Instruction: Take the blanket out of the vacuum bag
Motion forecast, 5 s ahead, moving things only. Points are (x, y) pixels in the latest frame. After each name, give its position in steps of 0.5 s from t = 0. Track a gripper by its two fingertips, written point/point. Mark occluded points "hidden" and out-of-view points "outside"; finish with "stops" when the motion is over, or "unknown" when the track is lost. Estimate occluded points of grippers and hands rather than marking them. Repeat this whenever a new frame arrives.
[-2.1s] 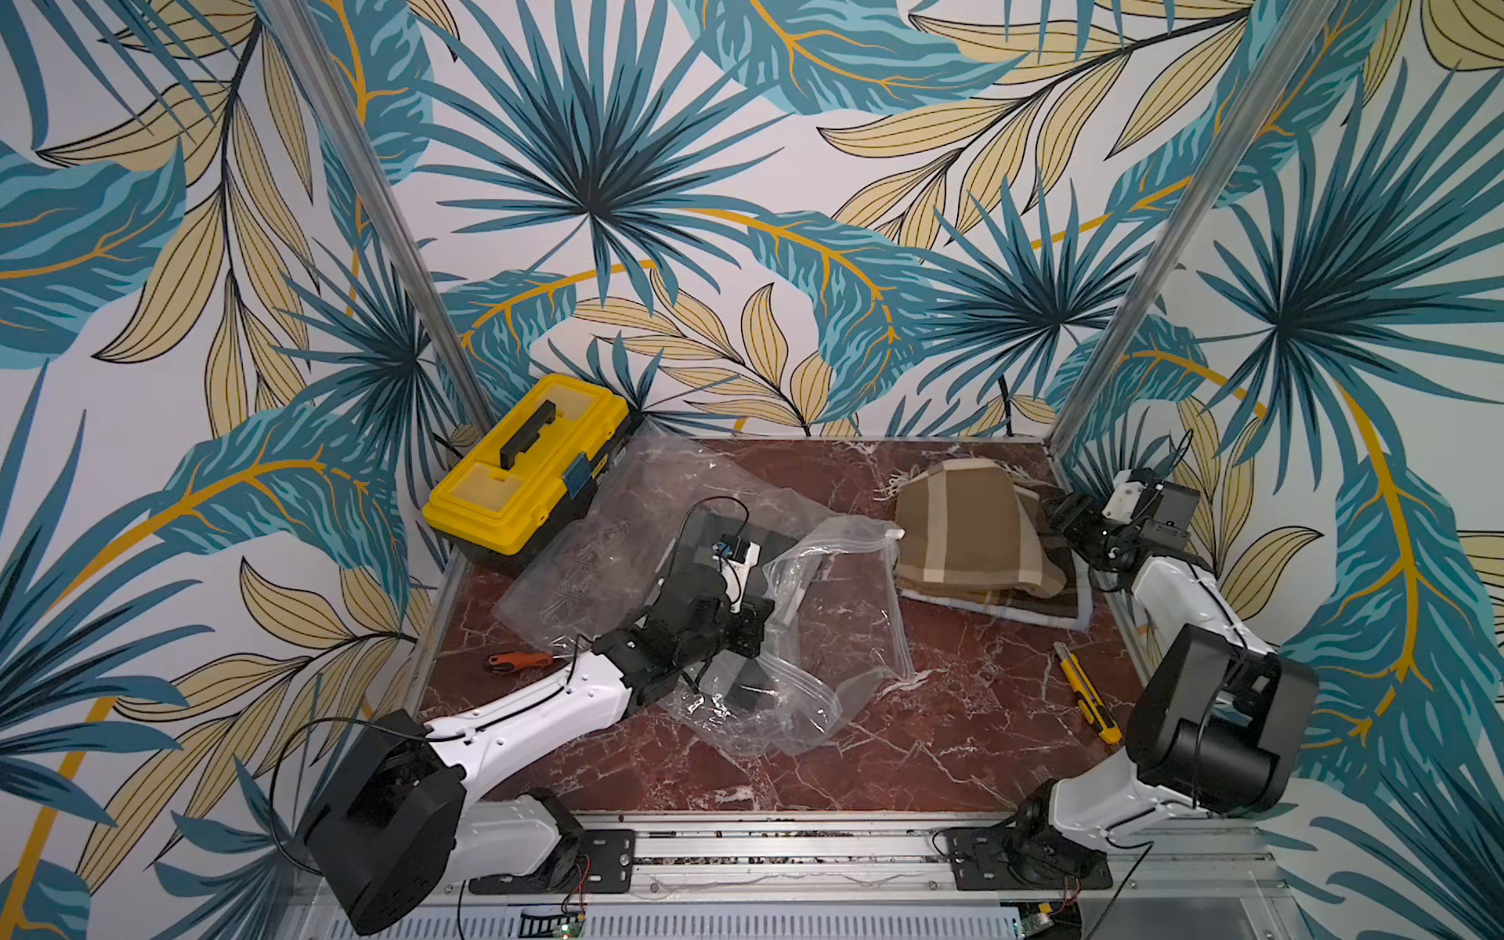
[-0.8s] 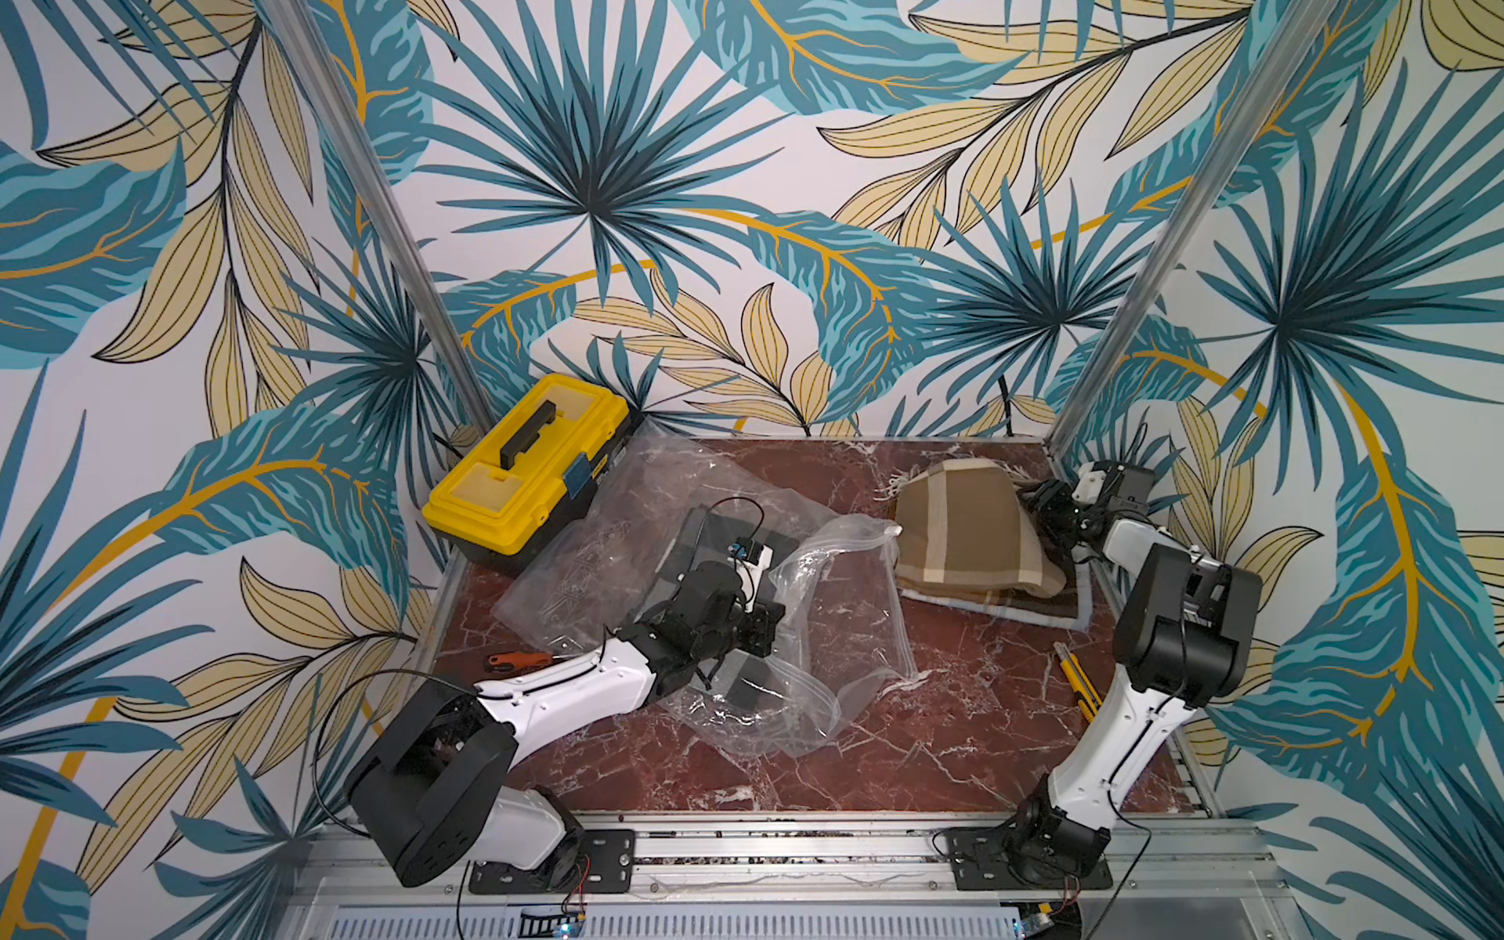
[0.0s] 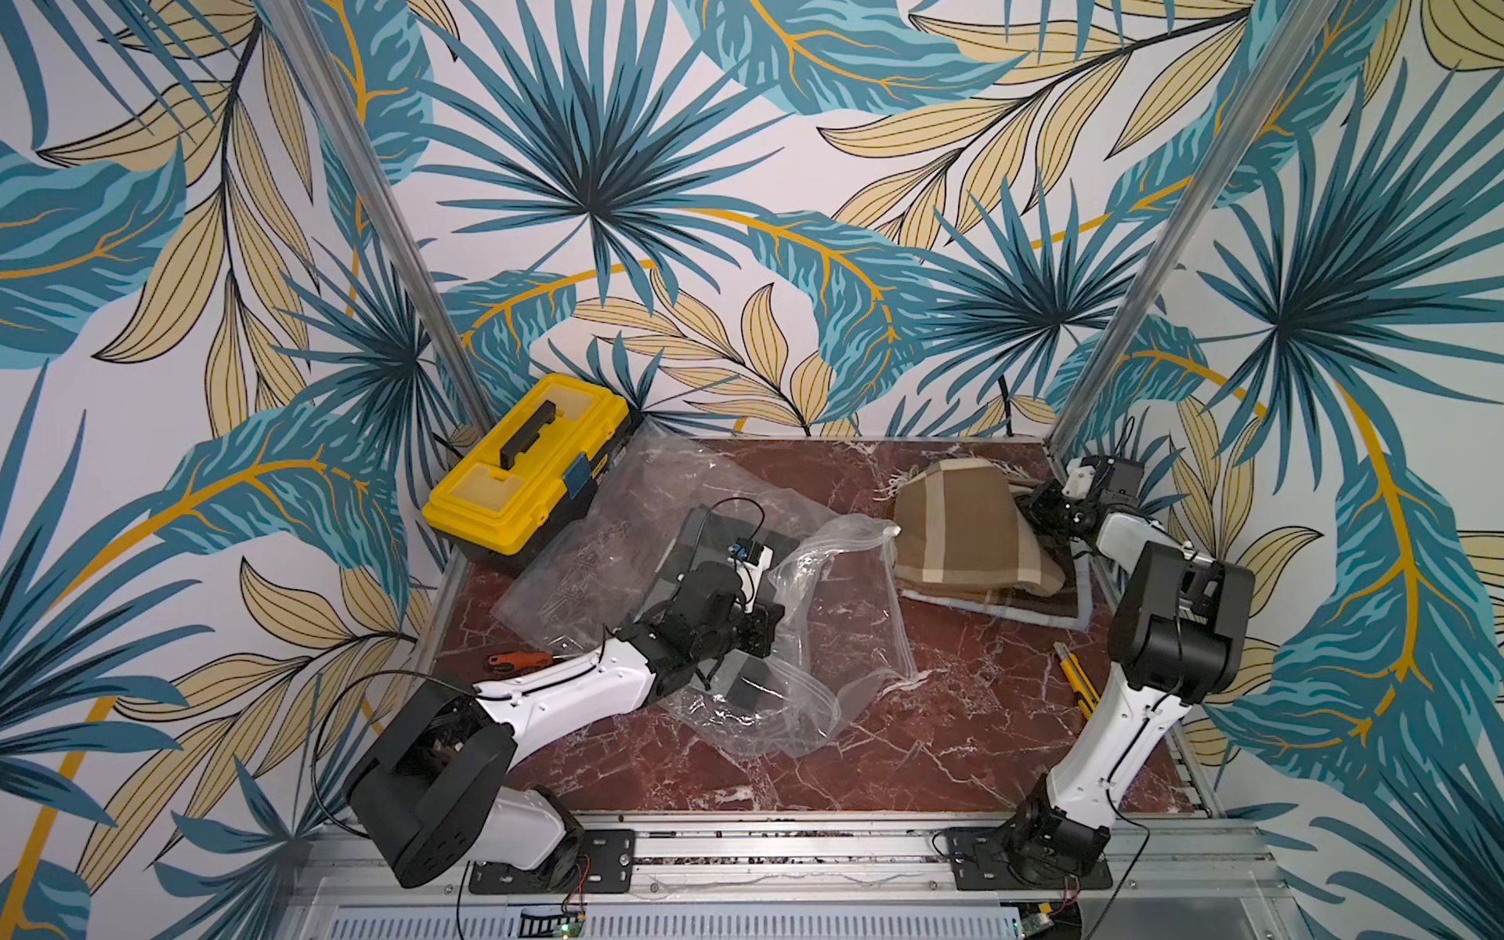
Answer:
robot's right gripper: (1017, 500)/(1017, 501) (1055, 484)/(1056, 485) (1084, 517)/(1085, 518) (1079, 512)/(1080, 513) (1064, 477)/(1107, 495) (987, 528)/(1020, 548) (992, 494)/(1030, 514) (938, 494)/(973, 510) (944, 472)/(980, 489) (938, 521)/(973, 540) (867, 587)/(897, 597)

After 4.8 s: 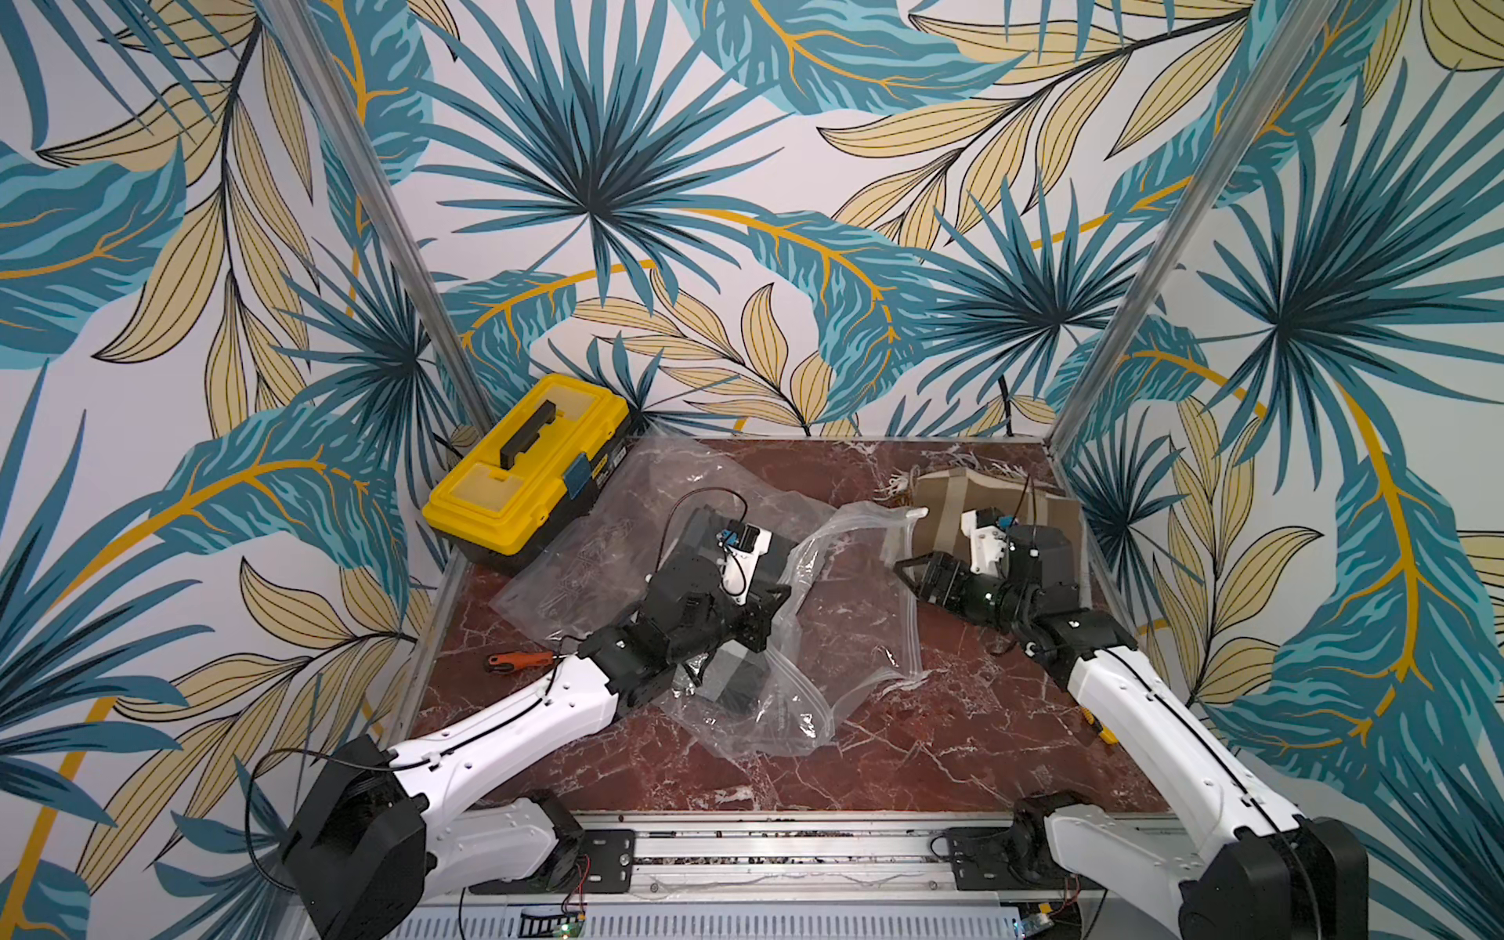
clear plastic vacuum bag: (714, 587) (713, 586) (710, 585) (707, 583) (707, 583) (704, 583) (703, 585) (703, 589) (716, 591) (738, 592) (755, 594)
robot's left gripper: (788, 589)/(788, 589) (786, 583)/(786, 583) (780, 578)/(780, 578) (773, 578)/(773, 578) (774, 578)/(774, 578) (776, 579)/(776, 579) (774, 586)/(774, 586) (765, 580)/(765, 580) stops
robot's right gripper: (894, 569)/(925, 583) (830, 604)/(863, 613) (782, 602)/(817, 611) (775, 596)/(811, 606) (755, 579)/(788, 588) (730, 573)/(757, 580) (735, 586)/(739, 587) (739, 586)/(742, 587) (750, 578)/(754, 578) (768, 573)/(773, 574) (782, 576)/(785, 575)

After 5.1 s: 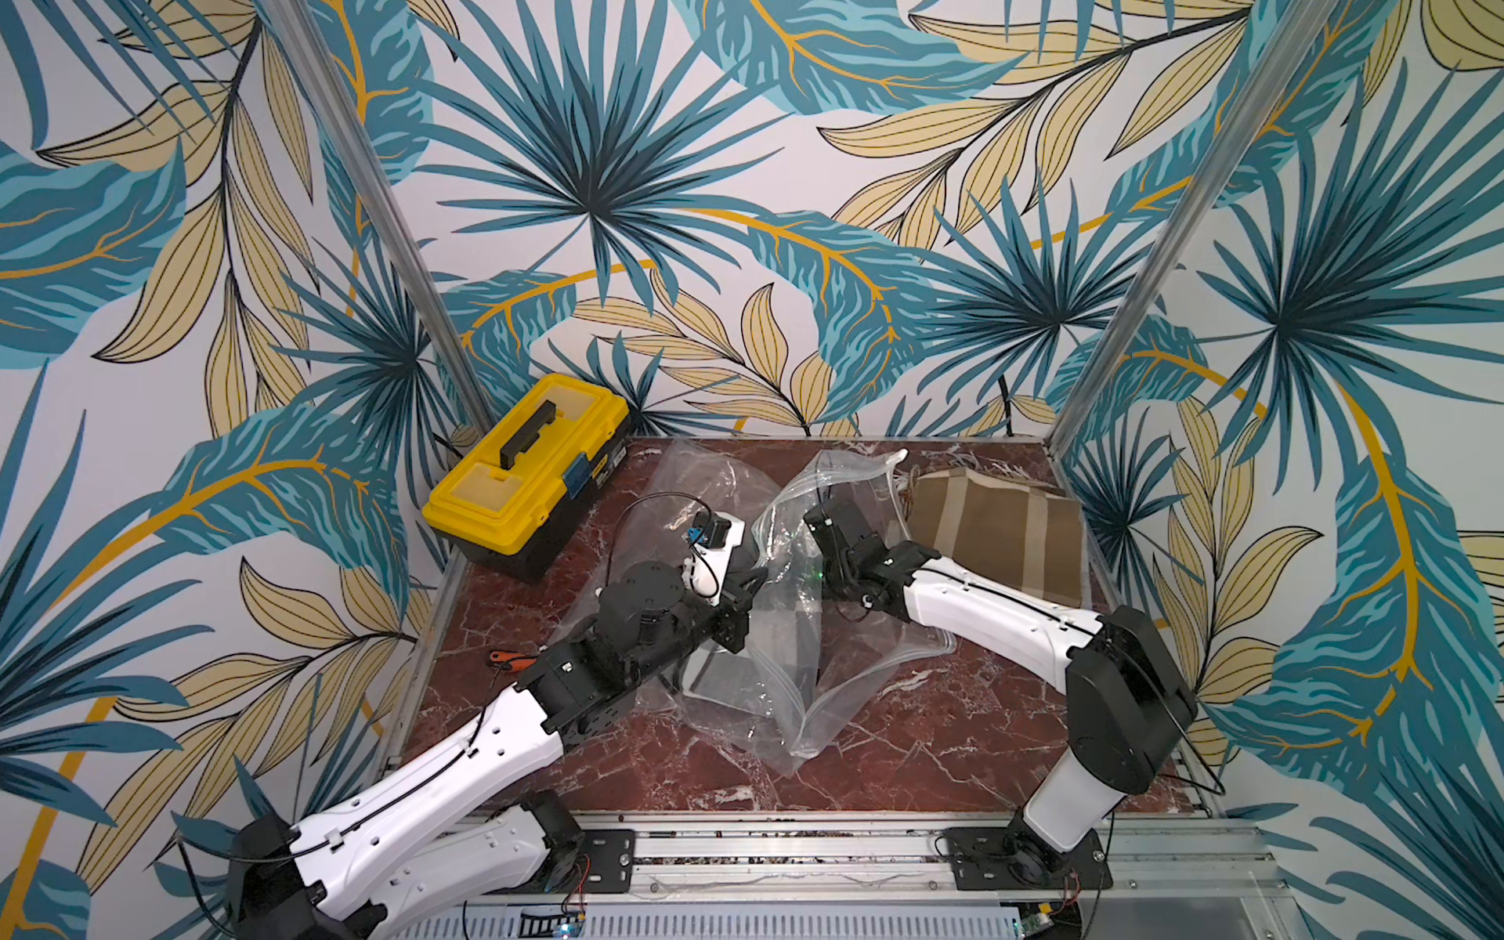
clear plastic vacuum bag: (757, 595) (752, 597) (773, 592) (804, 599) (793, 604) (791, 606) (795, 600) (795, 602) (794, 604) (792, 602) (777, 602)
black, grey and white checkered blanket: (752, 618) (750, 618) (761, 613) (799, 616) (779, 618) (793, 620) (809, 620) (808, 624) (806, 625) (804, 621) (791, 619)
robot's left gripper: (765, 572)/(765, 572) (713, 551)/(713, 551) (715, 552)/(715, 552) (711, 552)/(711, 552) (714, 554)/(714, 554) (691, 549)/(691, 549) (684, 541)/(684, 541) (671, 553)/(671, 553) stops
robot's right gripper: (787, 574)/(790, 574) (782, 573)/(784, 573) (753, 565)/(756, 565) (822, 577)/(825, 577) (799, 575)/(802, 575) (810, 578)/(813, 578) (823, 558)/(827, 558) (821, 573)/(834, 573) (828, 573)/(835, 574) (840, 571)/(851, 572) (833, 578)/(851, 580)

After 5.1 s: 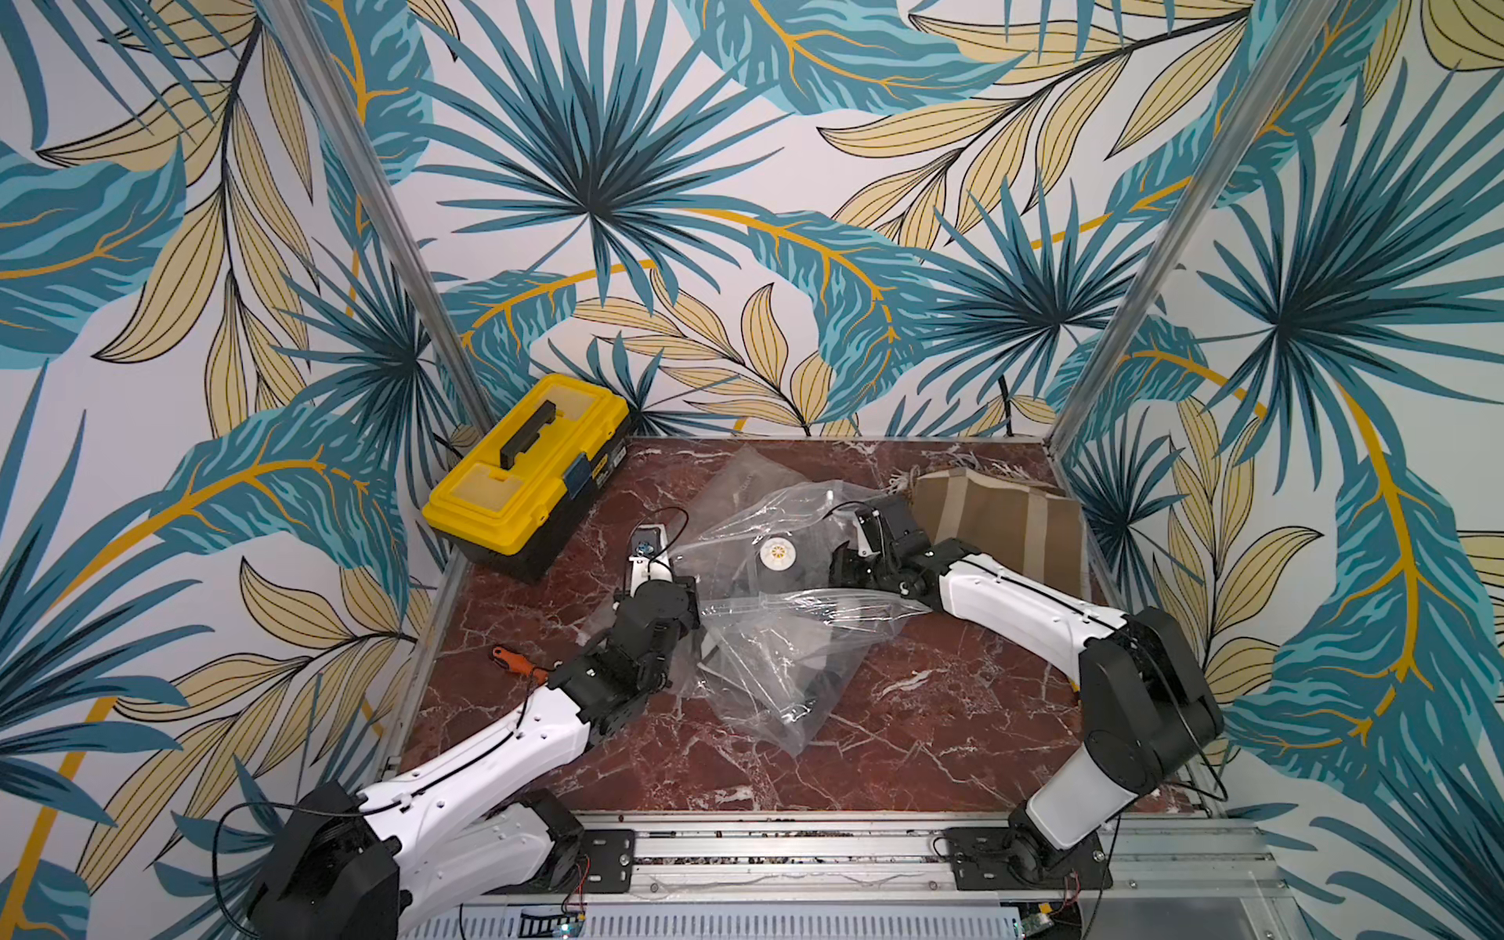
clear plastic vacuum bag: (773, 602) (764, 597) (798, 585) (784, 592) (769, 589) (784, 573) (813, 606) (823, 597) (825, 587) (792, 551) (726, 533)
black, grey and white checkered blanket: (787, 618) (778, 613) (804, 607) (780, 616) (781, 617) (797, 600) (863, 573) (883, 500) (908, 432) (1020, 488) (981, 519)
robot's left gripper: (669, 564)/(669, 564) (664, 562)/(664, 562) (689, 553)/(689, 553) (716, 527)/(716, 527) (741, 510)/(741, 510) (748, 501)/(748, 501) (758, 569)/(758, 569) (781, 586)/(781, 586) (777, 583)/(777, 583) (691, 566)/(691, 566) (605, 537)/(605, 537)
robot's right gripper: (832, 577)/(850, 580) (822, 570)/(823, 570) (823, 548)/(823, 549) (777, 565)/(778, 565) (794, 571)/(794, 571) (813, 537)/(813, 537) (869, 461)/(869, 461) (857, 346)/(858, 346) (944, 306)/(945, 306) (1059, 337)/(1061, 337) (1026, 436)/(1028, 436)

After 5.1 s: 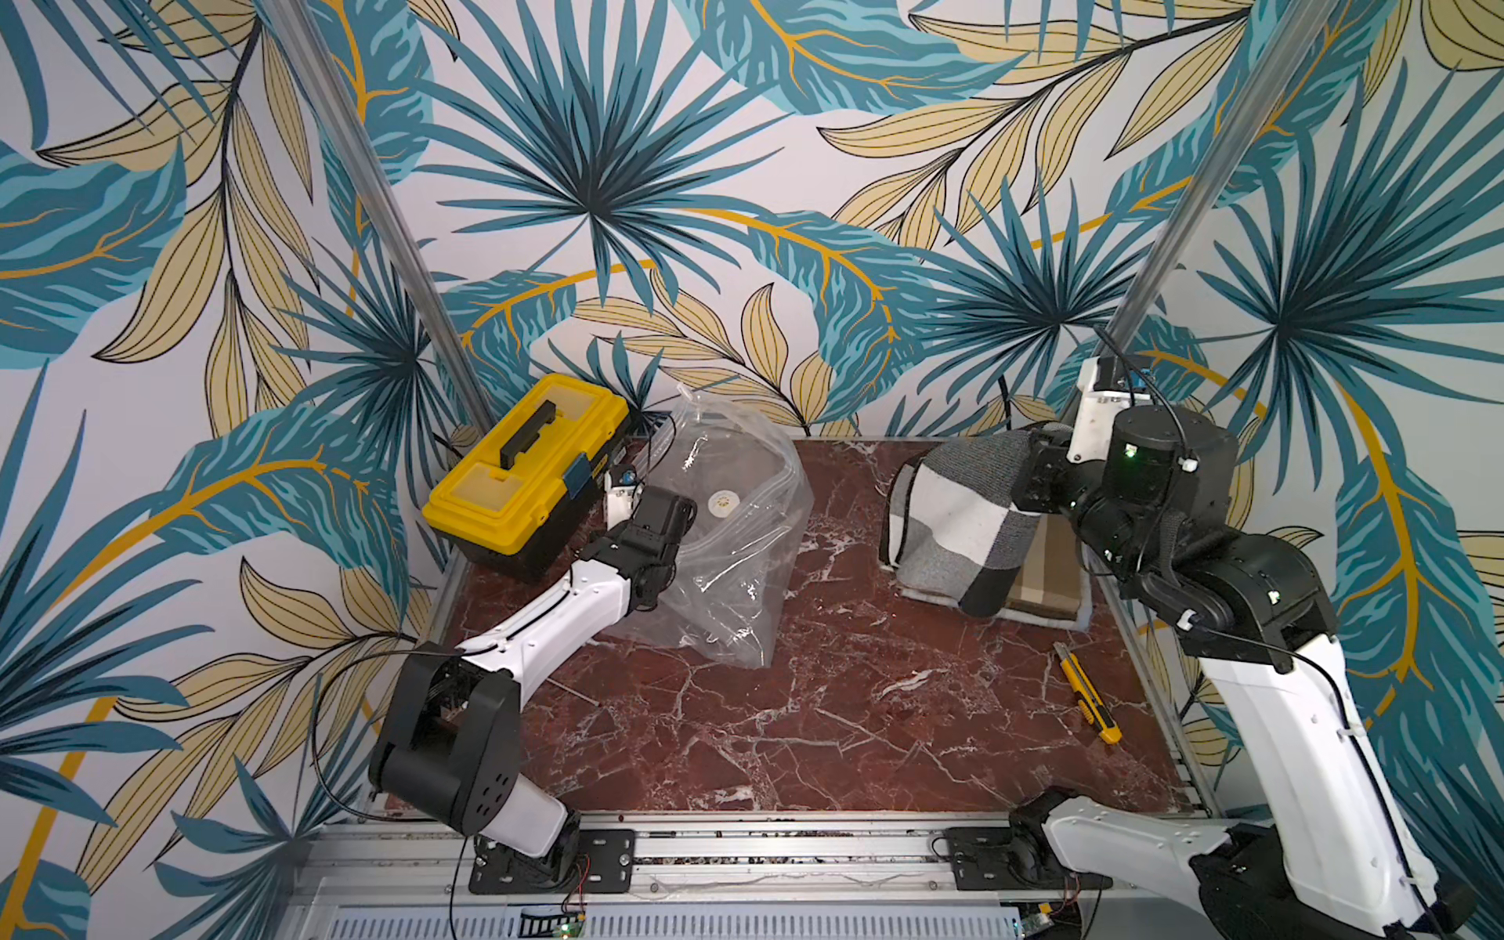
clear plastic vacuum bag: (717, 531) (709, 546) (701, 548) (692, 547) stops
black, grey and white checkered blanket: (973, 522) (995, 486) (1000, 474) (999, 470) (1000, 469) (1003, 472) (1003, 473) (1000, 475) (996, 478) (993, 495) (997, 529)
robot's left gripper: (605, 535)/(607, 535) (620, 520)/(655, 518) (669, 532)/(702, 540) (799, 550)/(833, 566) (903, 527)/(945, 528) (964, 525)/(999, 515) (969, 540)/(1004, 522) (989, 536)/(1022, 517) (980, 524)/(980, 524) (950, 483)/(951, 482) (940, 484)/(942, 484)
robot's right gripper: (1032, 435)/(1034, 435) (1044, 398)/(1045, 399) (1054, 364)/(1054, 364) (1059, 349)/(1060, 349) (1044, 372)/(1044, 372) (1044, 377)/(1045, 377) (1039, 377)/(1040, 377) (1029, 384)/(1030, 384) (1033, 394)/(1034, 394) (1089, 407)/(1090, 407) (1120, 510)/(1121, 511)

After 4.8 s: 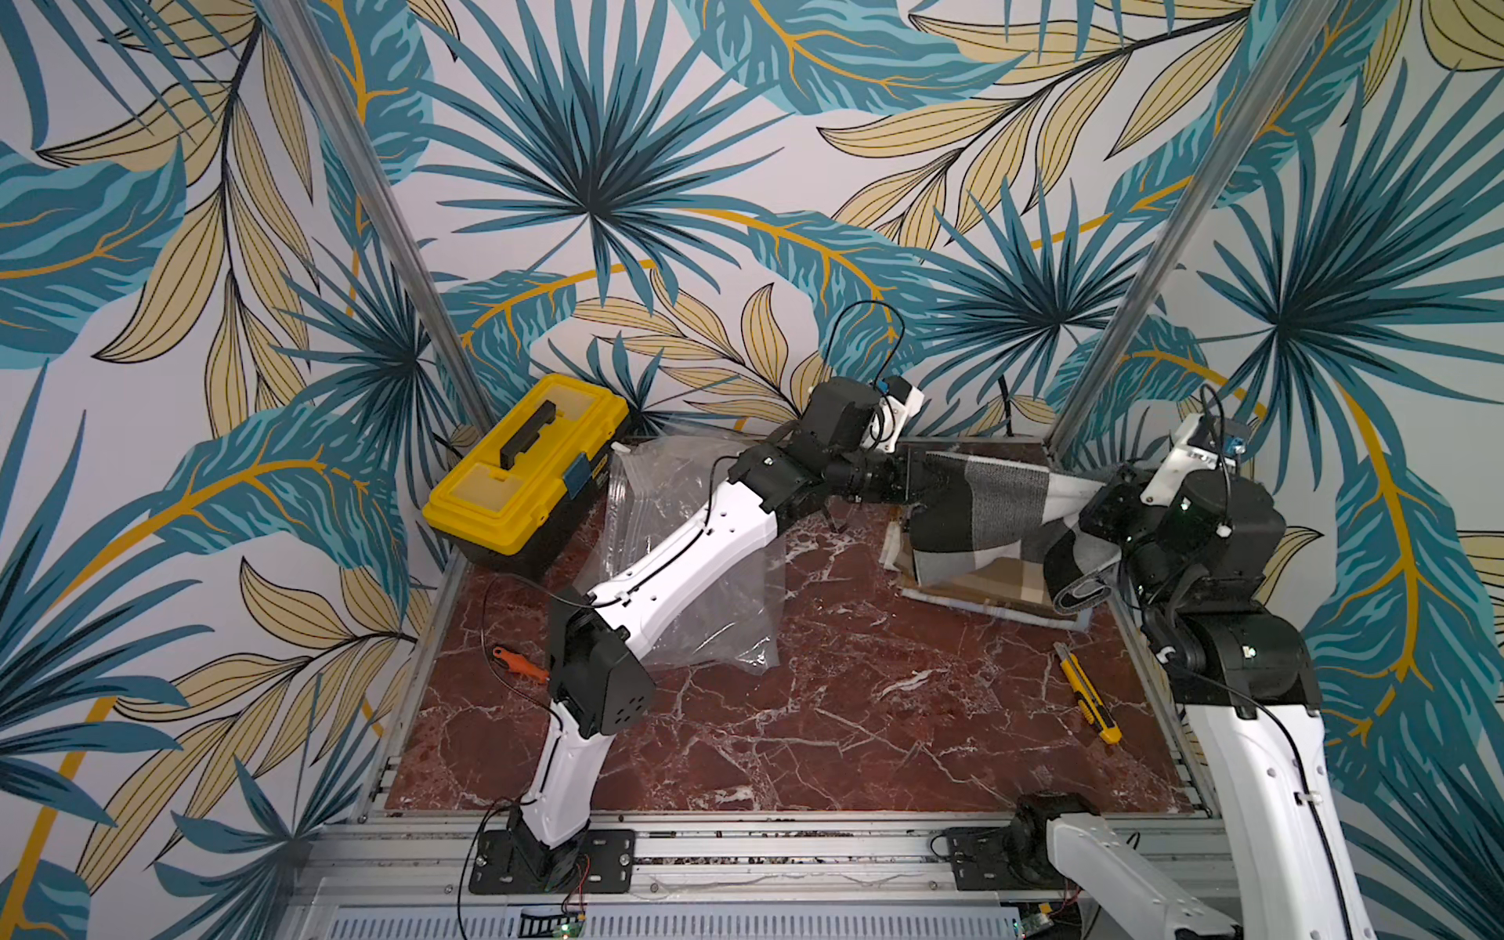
black, grey and white checkered blanket: (1001, 517) (993, 535) (1002, 482) (998, 502) (987, 559) (987, 566) (997, 573) stops
robot's left gripper: (939, 479)/(940, 479) (925, 483)/(926, 483) (939, 411)/(940, 411) (945, 522)/(946, 523) (920, 572)/(921, 573) (893, 584)/(911, 589) (875, 564)/(899, 572) (893, 595)/(916, 602) (882, 607)/(905, 613) (880, 611)/(903, 618) (873, 621)/(896, 627)
robot's right gripper: (1124, 471)/(1125, 471) (1085, 508)/(1086, 508) (1121, 444)/(1122, 444) (1086, 548)/(1086, 548) (1063, 586)/(1064, 586) (1053, 595)/(1083, 616) (1071, 564)/(1117, 593) (1059, 517)/(1087, 536) (1048, 512)/(1070, 529) (1051, 526)/(1052, 527) (1071, 494)/(1072, 494)

